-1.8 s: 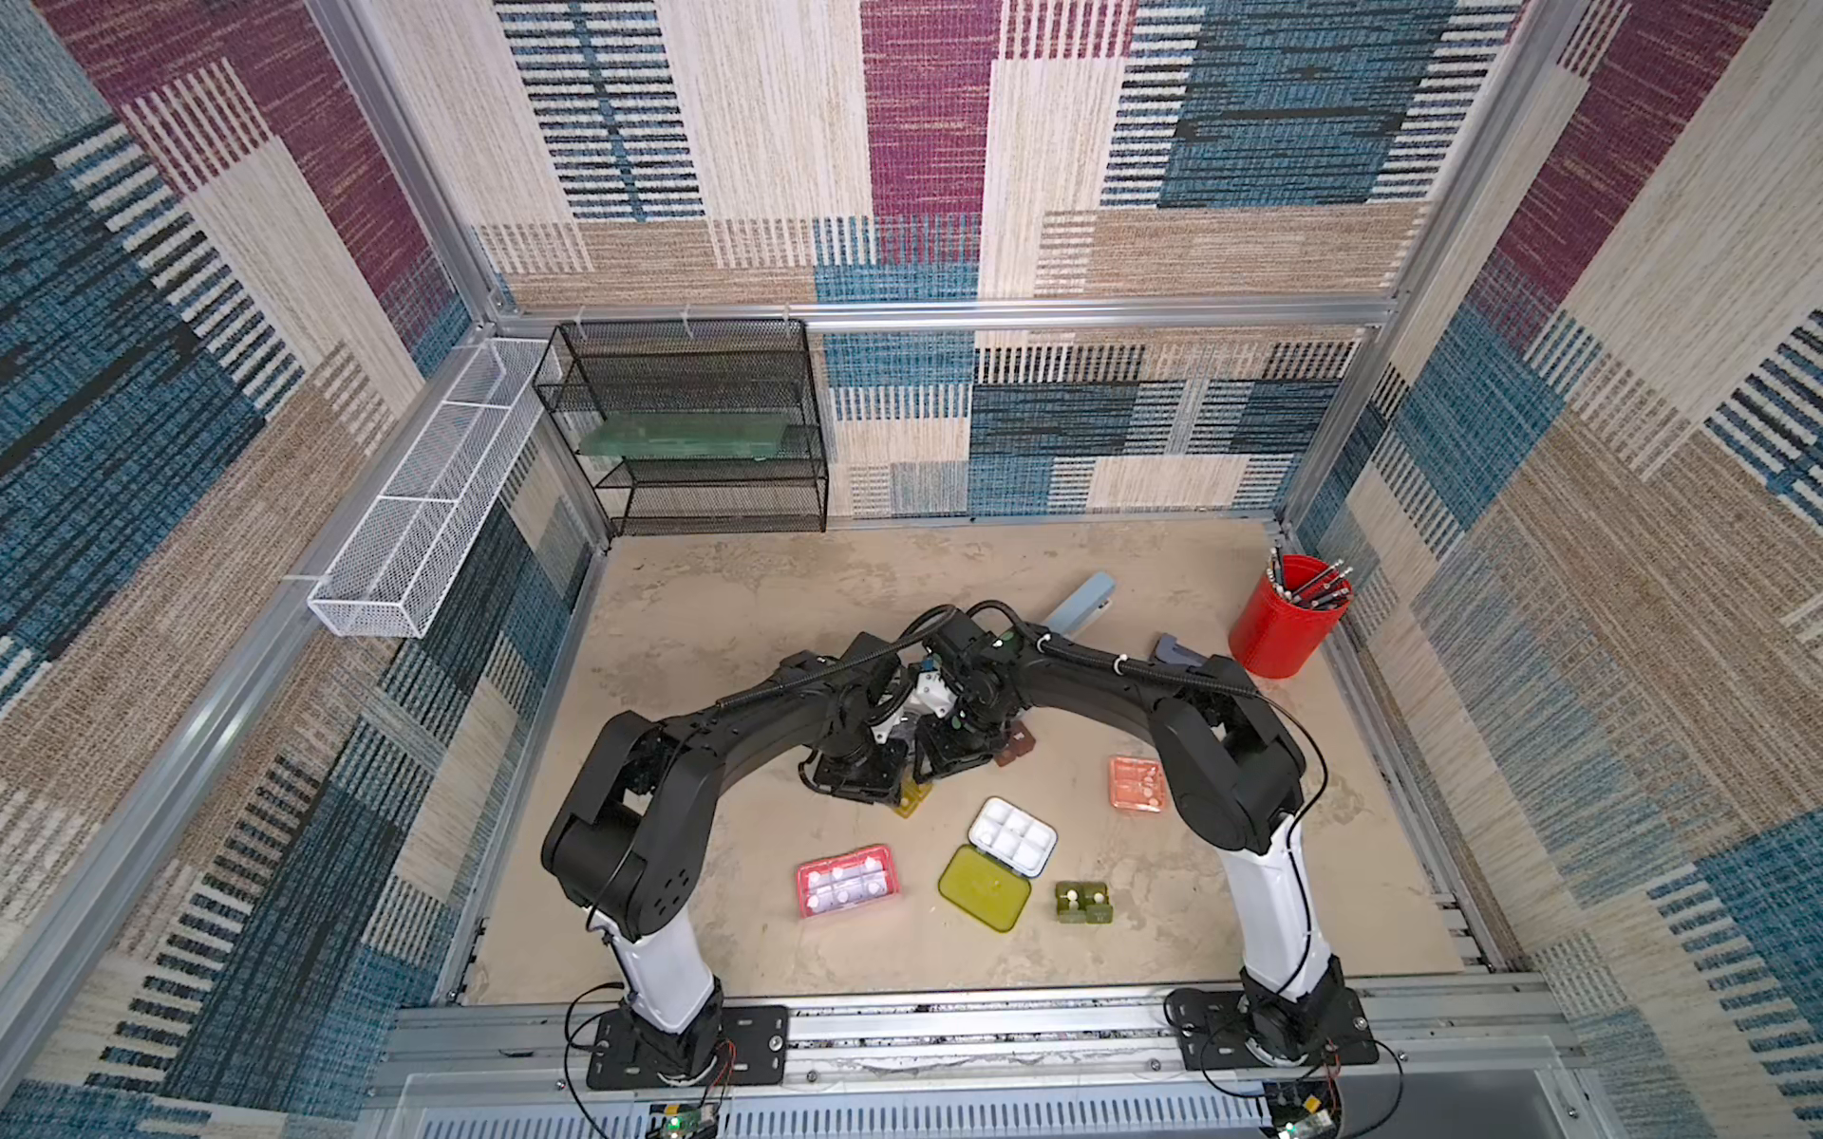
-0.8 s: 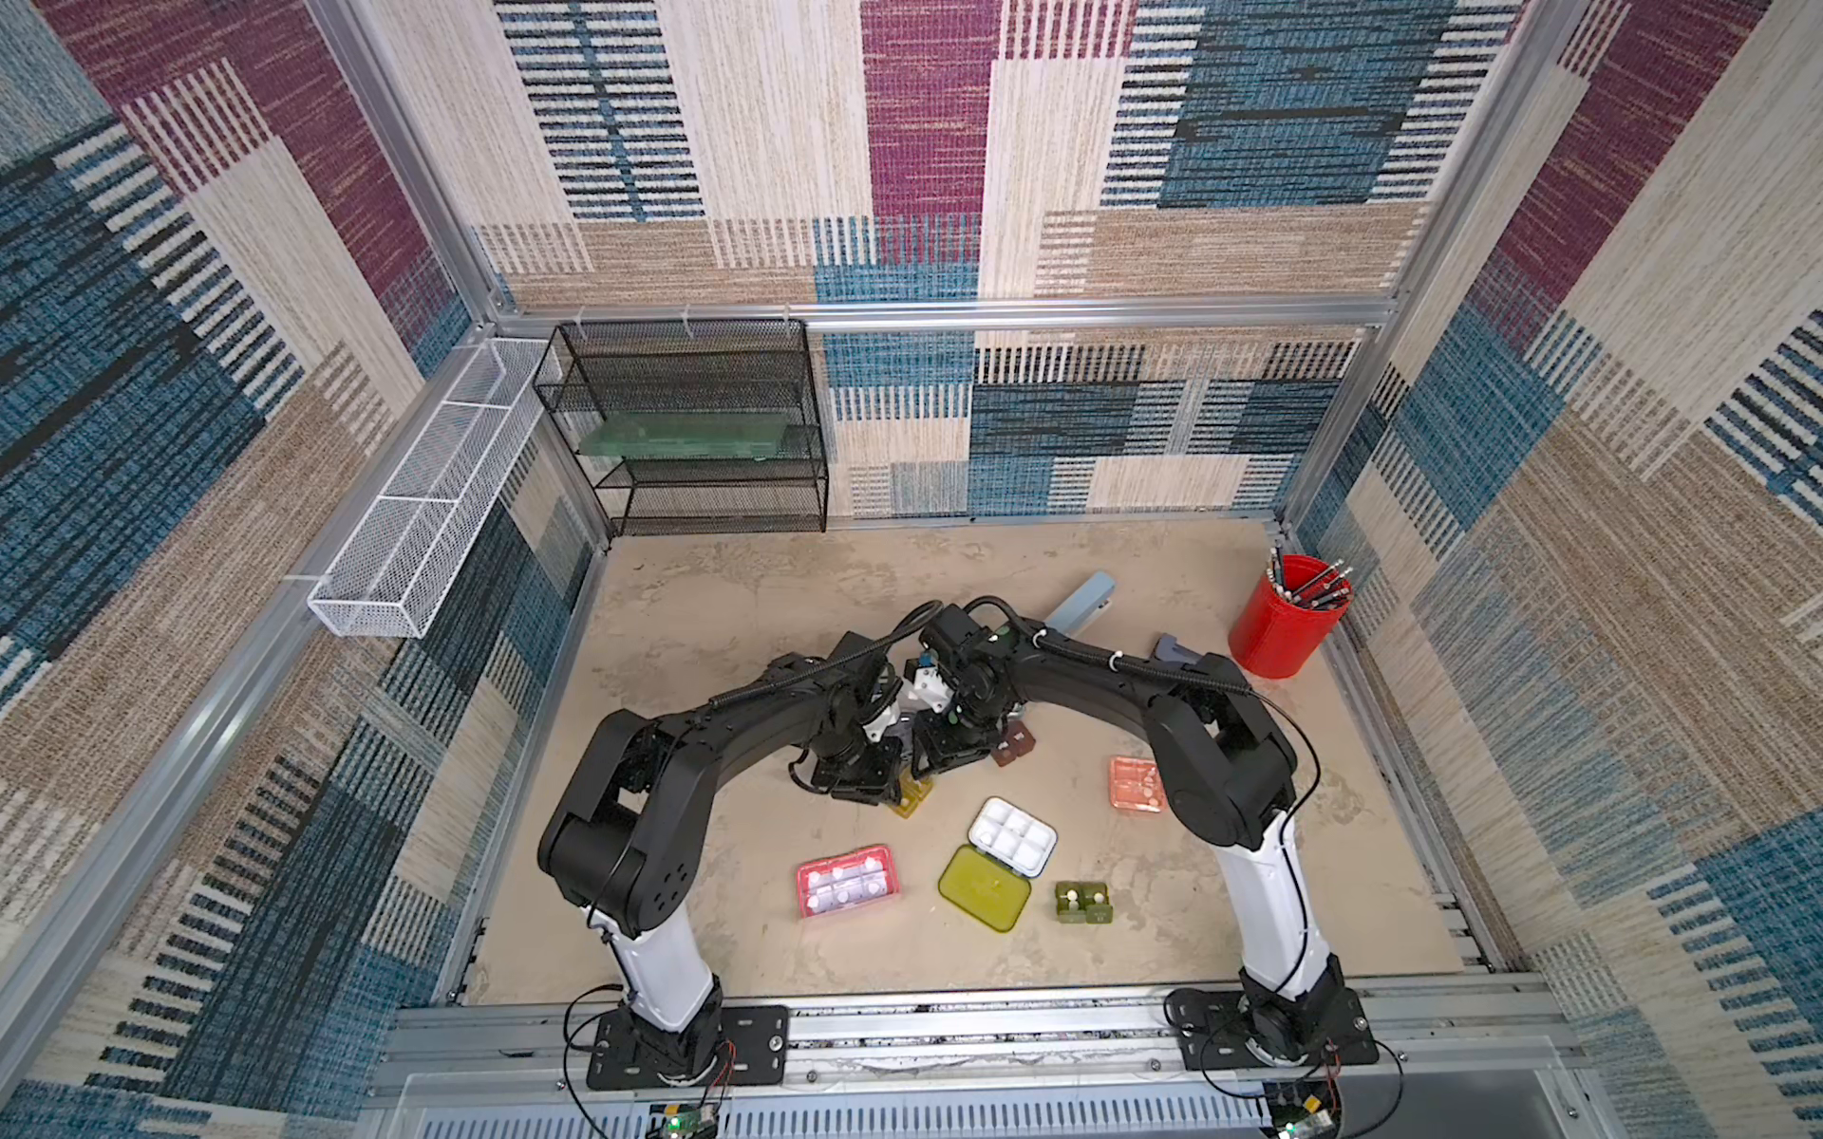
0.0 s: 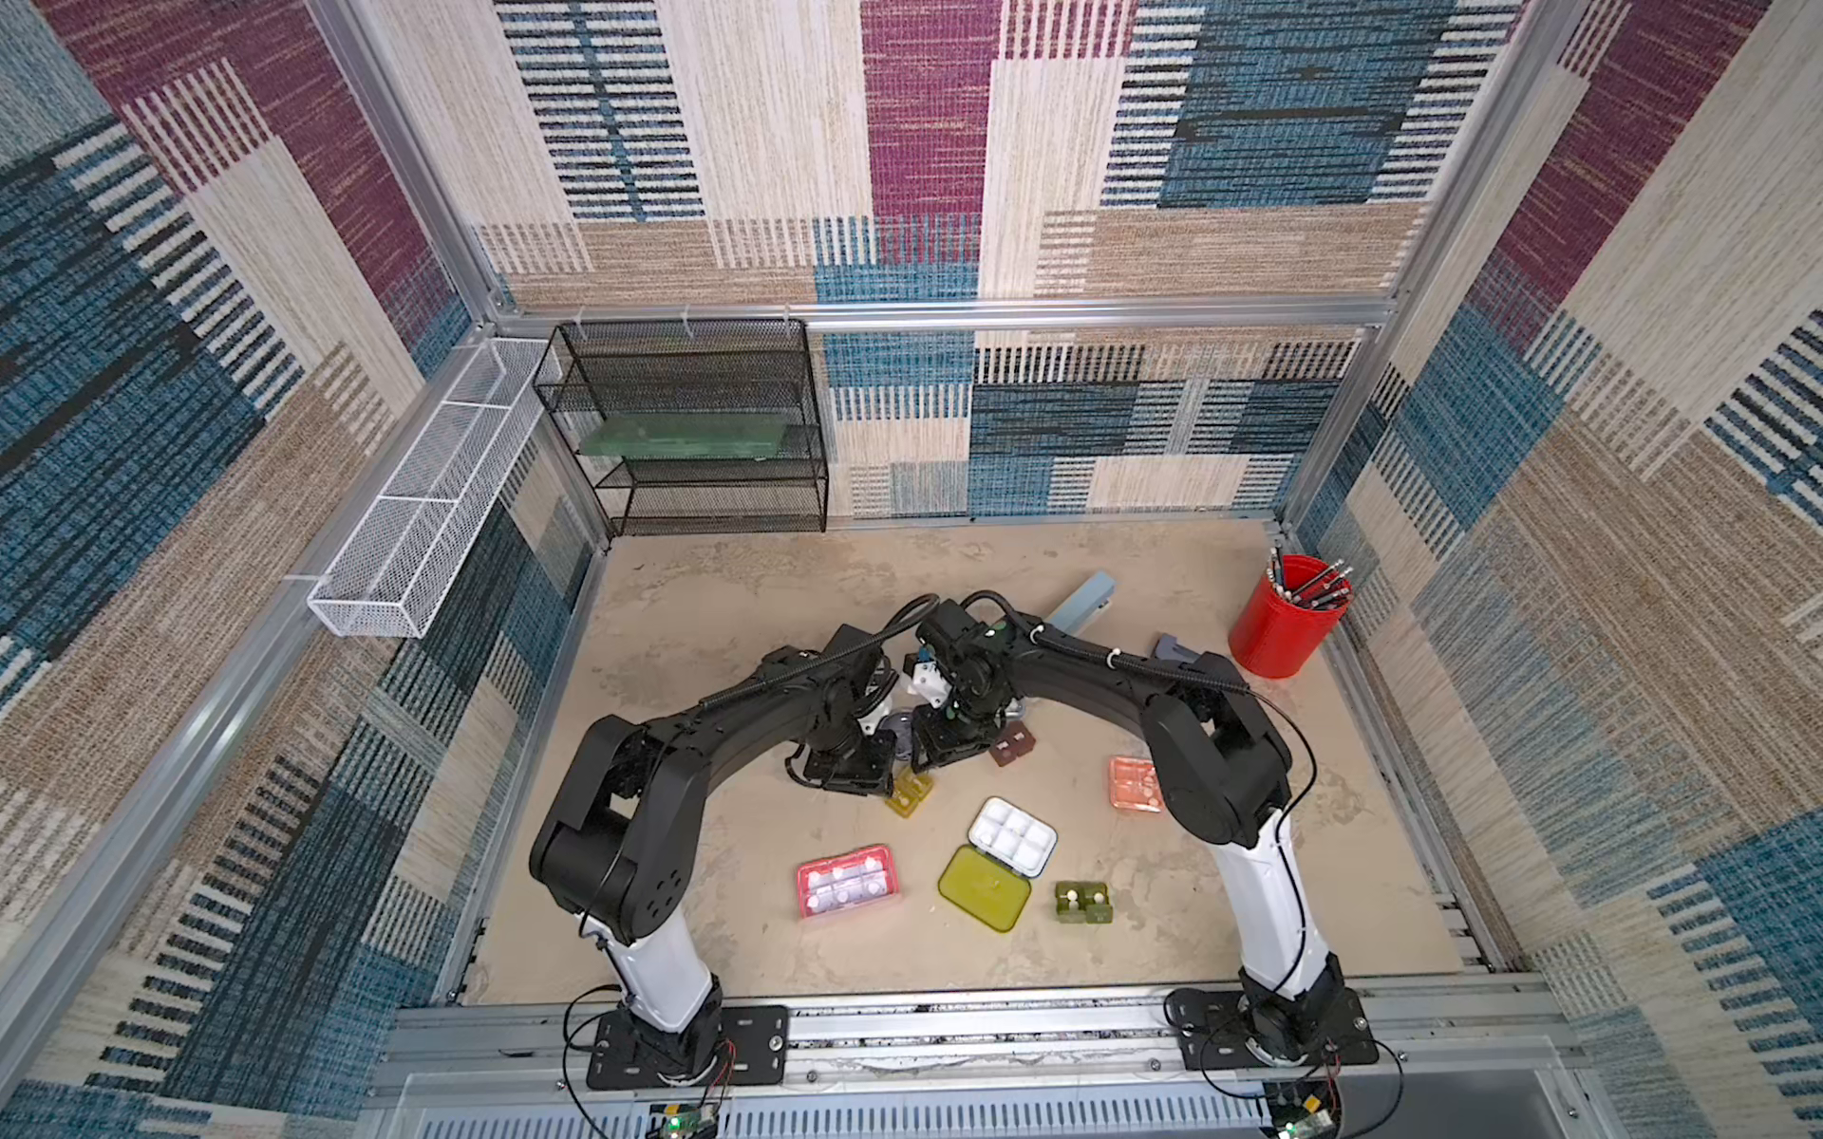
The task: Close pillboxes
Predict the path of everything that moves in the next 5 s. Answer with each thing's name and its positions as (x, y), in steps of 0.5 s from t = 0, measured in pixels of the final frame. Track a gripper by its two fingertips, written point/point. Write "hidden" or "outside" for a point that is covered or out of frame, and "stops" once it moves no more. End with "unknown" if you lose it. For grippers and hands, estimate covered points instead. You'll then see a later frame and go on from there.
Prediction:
robot's left gripper: (868, 792)/(891, 793) (869, 776)/(894, 778) (874, 743)/(900, 745) (880, 734)/(913, 737) (915, 758)/(949, 766) (991, 805)/(1024, 822) (1015, 829)/(1048, 847) stops
robot's right gripper: (915, 768)/(937, 762) (912, 759)/(935, 753) (922, 747)/(947, 740) (958, 747)/(989, 741) (1034, 771)/(1086, 770) (1075, 846)/(1136, 853) (1082, 905)/(1141, 917) (1095, 919)/(1151, 933) (1097, 915)/(1151, 930) (1098, 894)/(1150, 909) (1106, 915)/(1155, 930)

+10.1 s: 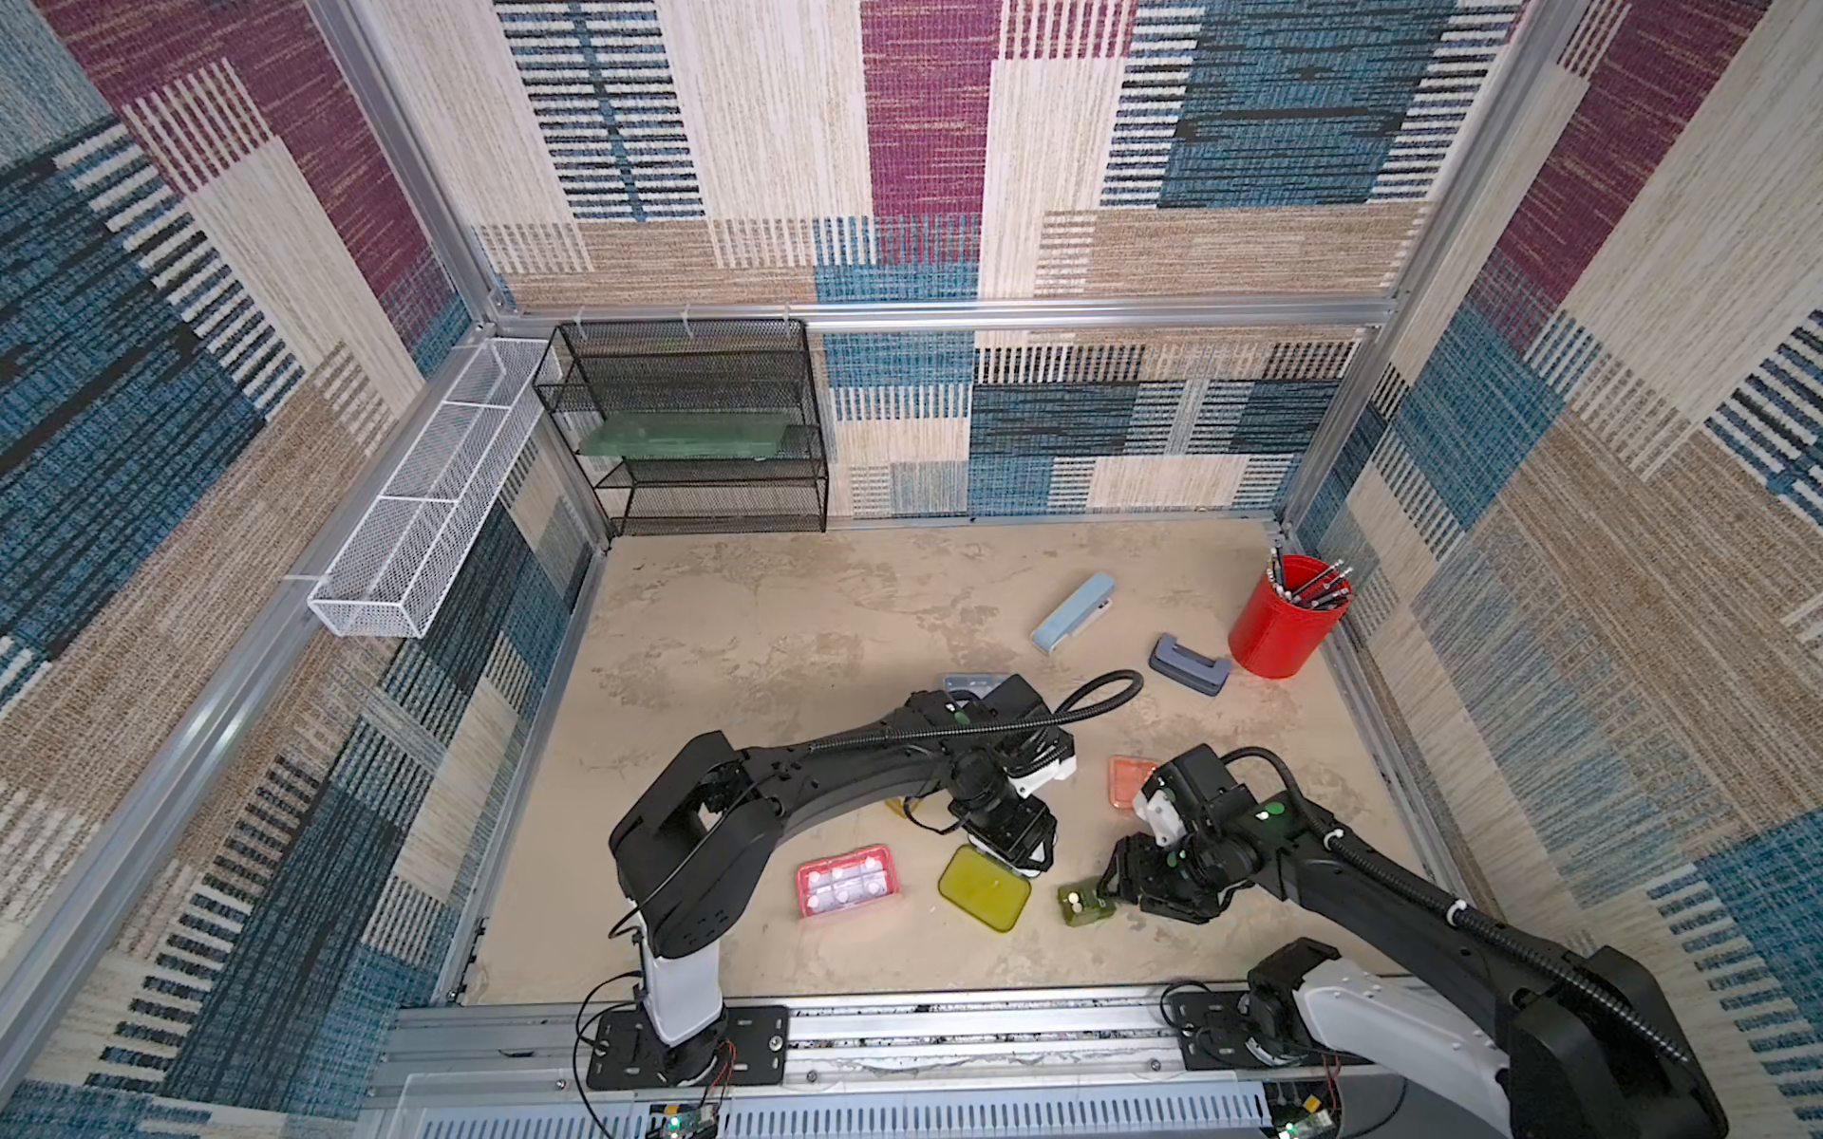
robot's left gripper: (1018, 844)/(1049, 867) (1016, 842)/(1047, 865) (1035, 858)/(1074, 899) (1065, 881)/(1101, 928) (1053, 891)/(1086, 935) (1050, 883)/(1081, 922) (1041, 872)/(1070, 906) (1035, 859)/(1065, 891) stops

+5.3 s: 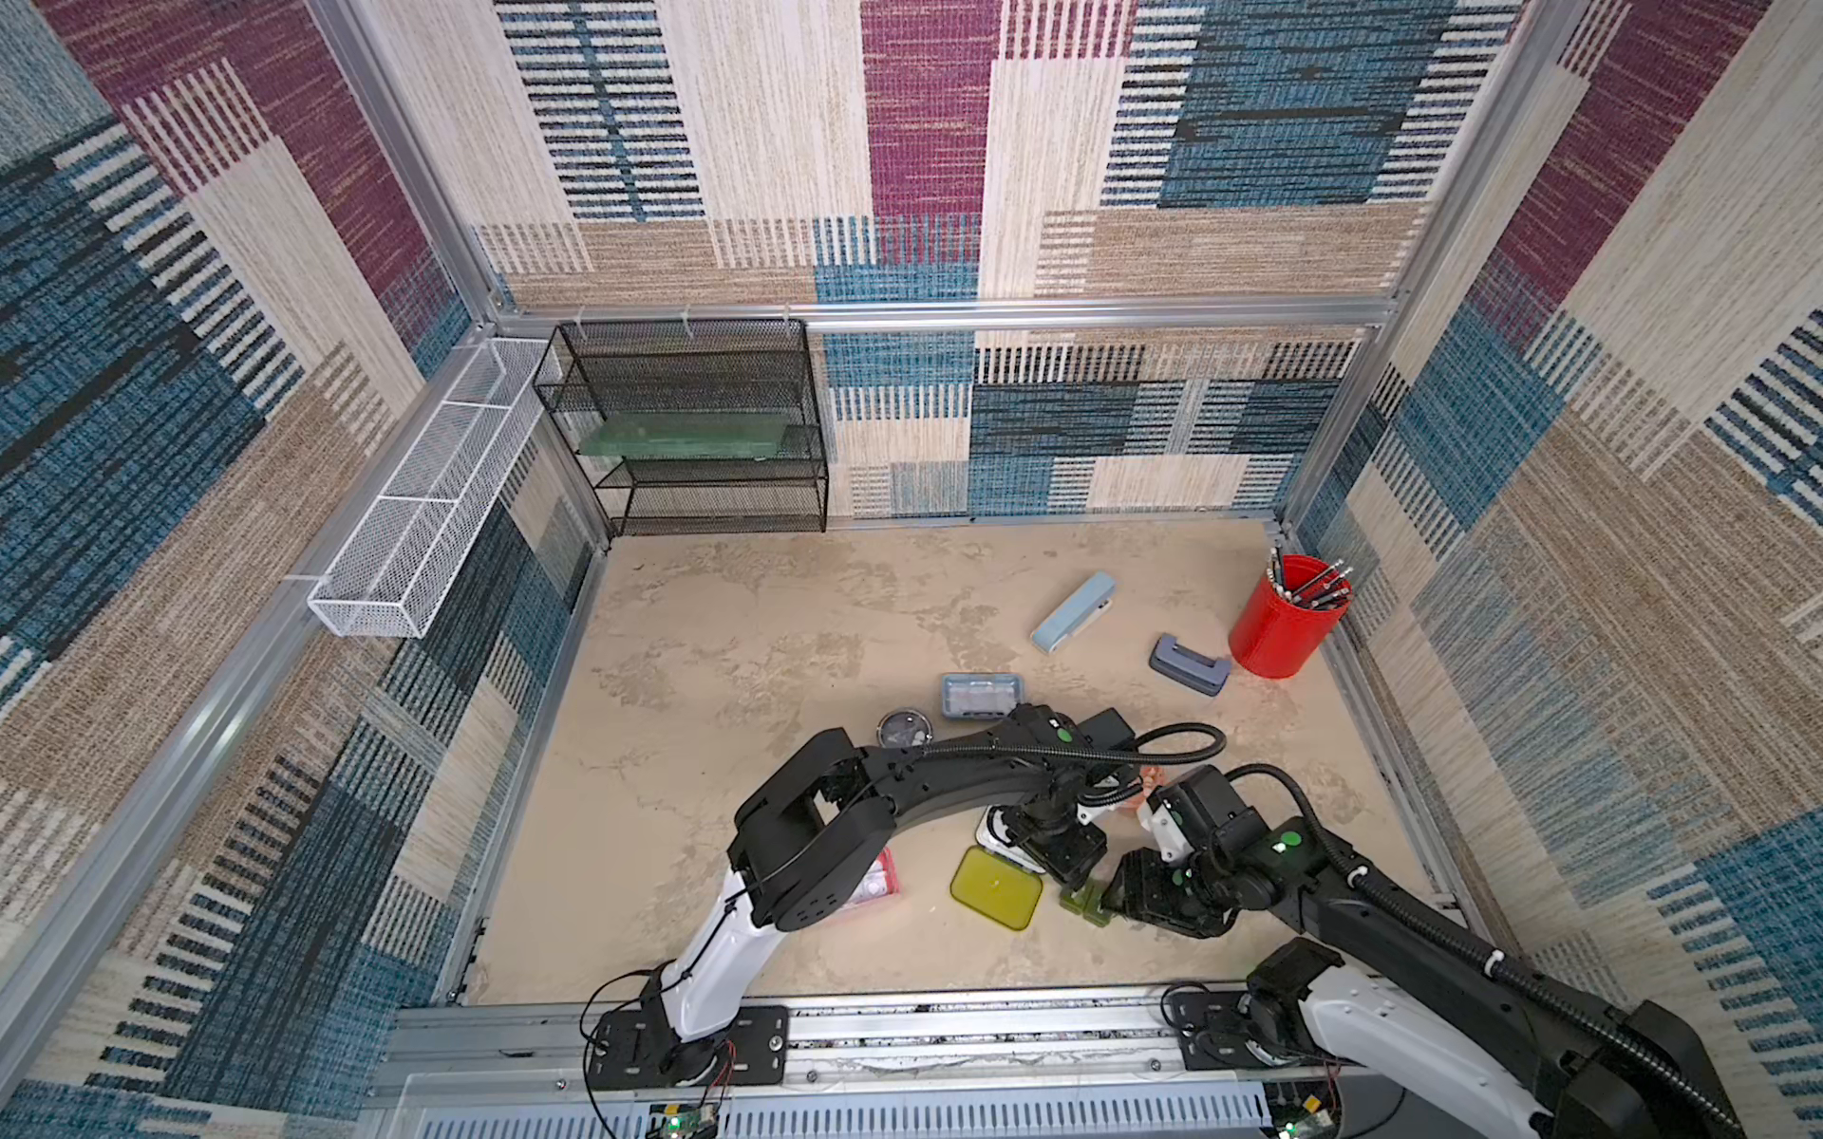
robot's left gripper: (1047, 858)/(1079, 887) (1048, 836)/(1083, 866) (1050, 842)/(1084, 869) (1065, 858)/(1083, 872) (1069, 876)/(1084, 888) (1071, 870)/(1089, 884) (1041, 822)/(1067, 838) (968, 853)/(1009, 860) (946, 865)/(995, 858) (936, 860)/(989, 843) (934, 858)/(984, 847)
robot's right gripper: (1103, 904)/(1141, 916) (1100, 889)/(1142, 901) (1105, 903)/(1143, 914) (1107, 900)/(1140, 911) (1107, 901)/(1138, 912) (1106, 886)/(1140, 897) (1080, 848)/(1122, 858) (1041, 821)/(1091, 823) (1024, 802)/(1071, 802) (1009, 809)/(1056, 808) (1017, 795)/(1063, 799)

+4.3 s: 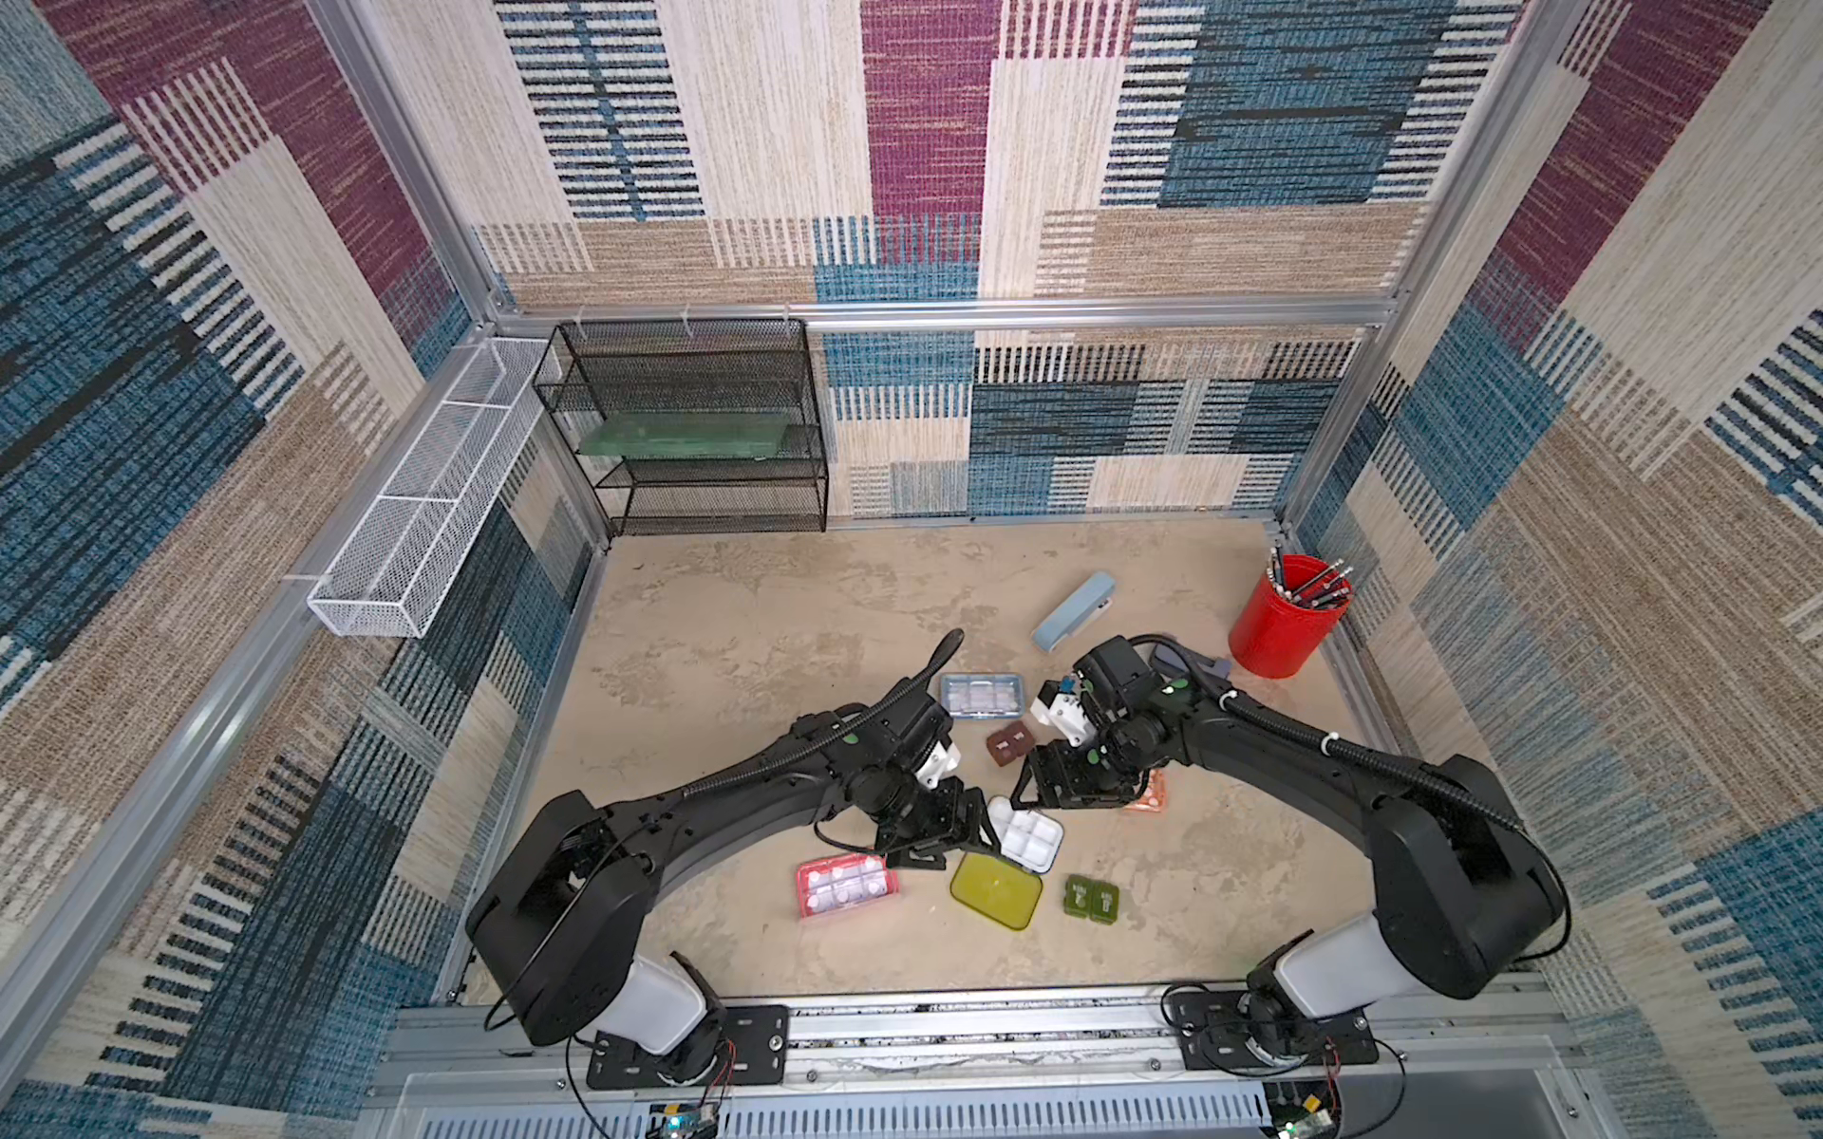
robot's left gripper: (947, 864)/(998, 850) (929, 858)/(980, 846) (944, 848)/(991, 839) (947, 846)/(994, 840) (947, 859)/(993, 854) (957, 873)/(1002, 871) (965, 875)/(1008, 872) (974, 861)/(1017, 857) (975, 820)/(1018, 819) (960, 816)/(1004, 814) (958, 797)/(1000, 794)
robot's right gripper: (1013, 804)/(1059, 804) (1013, 807)/(1062, 810) (1018, 805)/(1061, 807) (1025, 821)/(1066, 822) (1024, 826)/(1064, 826) (1040, 838)/(1072, 839) (1047, 838)/(1073, 840) (1040, 825)/(1075, 827) (1048, 836)/(1084, 839) (1020, 815)/(1055, 821) (1008, 804)/(1040, 807)

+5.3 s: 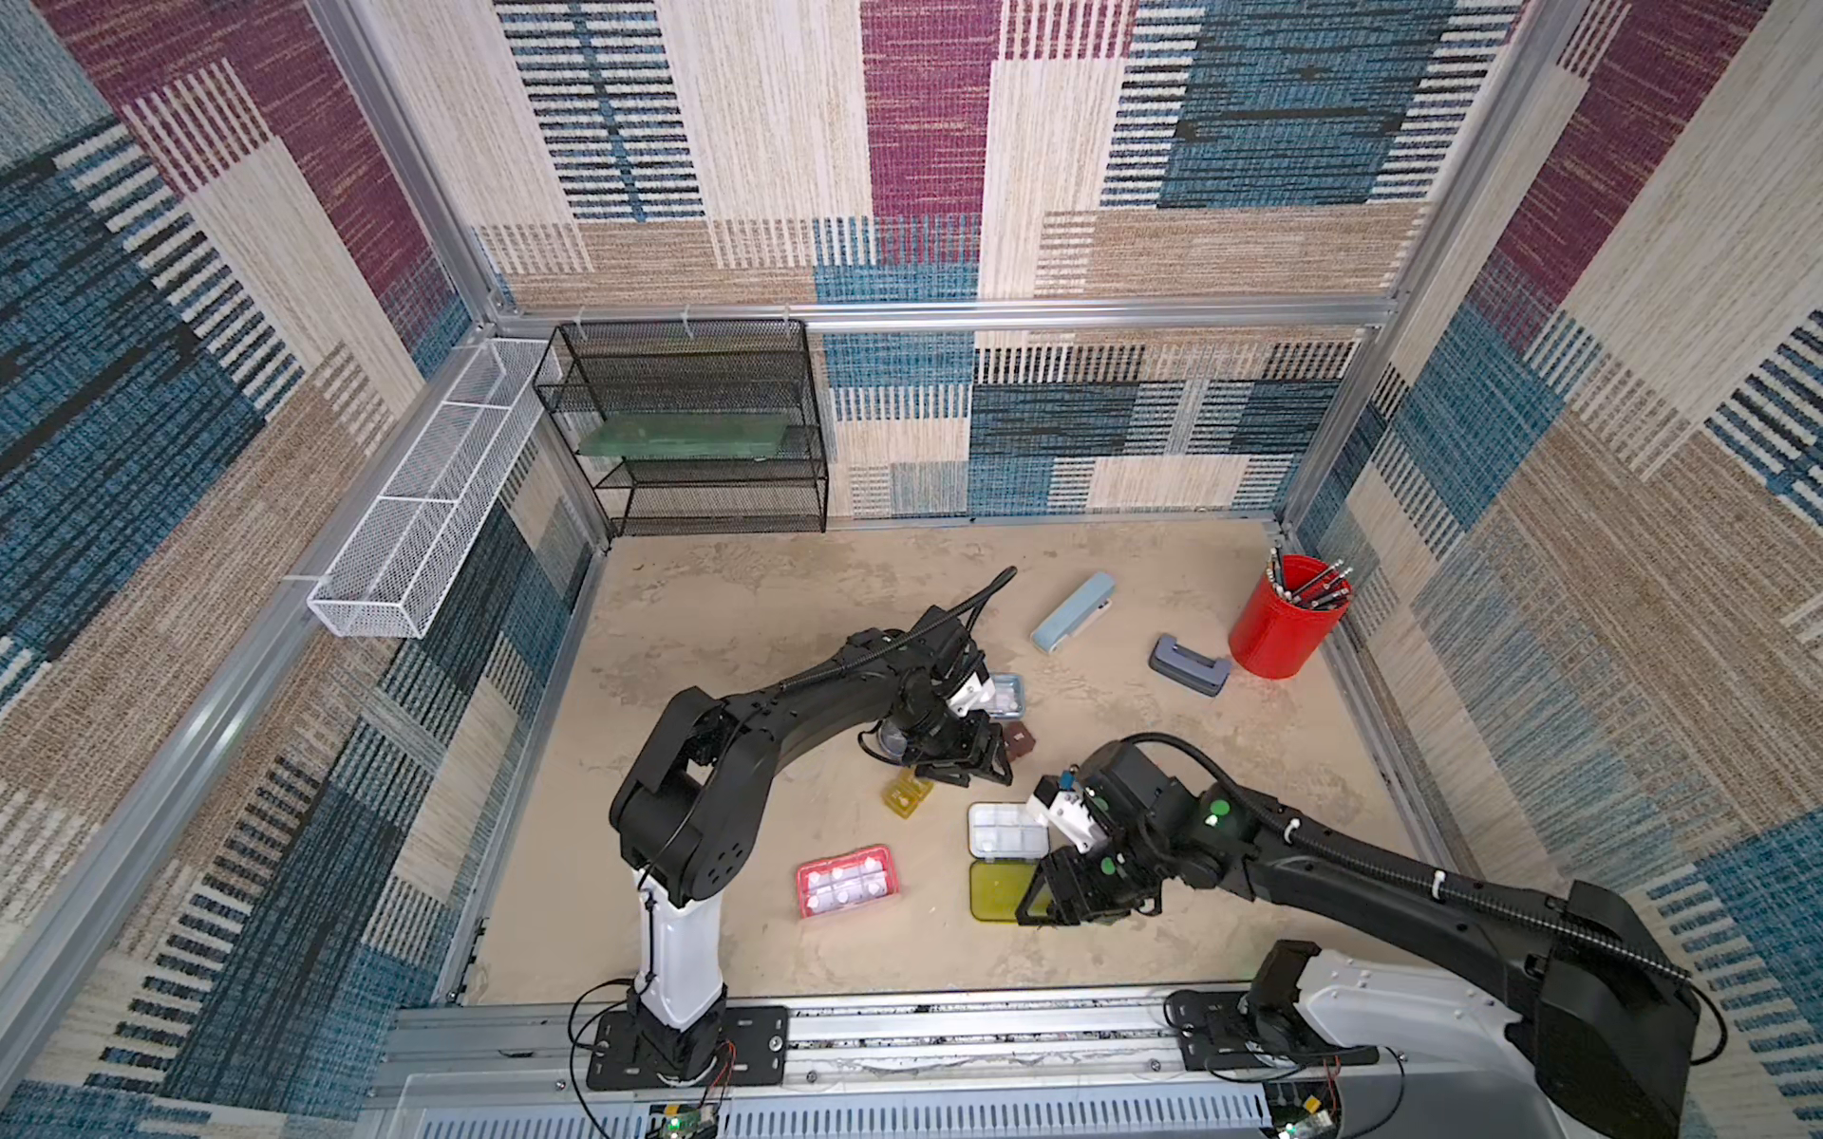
white pillbox with yellow-green lid: (1008, 860) (1008, 849) (1008, 838) (1010, 830) (1013, 827) (1011, 826) (1005, 822) (999, 817) stops
robot's left gripper: (970, 782)/(1010, 780) (974, 782)/(1013, 781) (970, 794)/(1009, 792) (966, 800)/(1003, 798) (954, 815)/(990, 814) (955, 817)/(989, 816) (958, 817)/(989, 816) (960, 807)/(992, 806) (946, 790)/(980, 787) (939, 782)/(973, 777) (934, 776)/(970, 771)
robot's right gripper: (1019, 919)/(1049, 916) (1008, 948)/(1040, 946) (1020, 883)/(1054, 888) (1038, 838)/(1072, 849) (1051, 823)/(1084, 837) (1040, 816)/(1070, 829) (1030, 800)/(1056, 811) (1017, 778)/(1042, 788) (1007, 773)/(1032, 782) stops

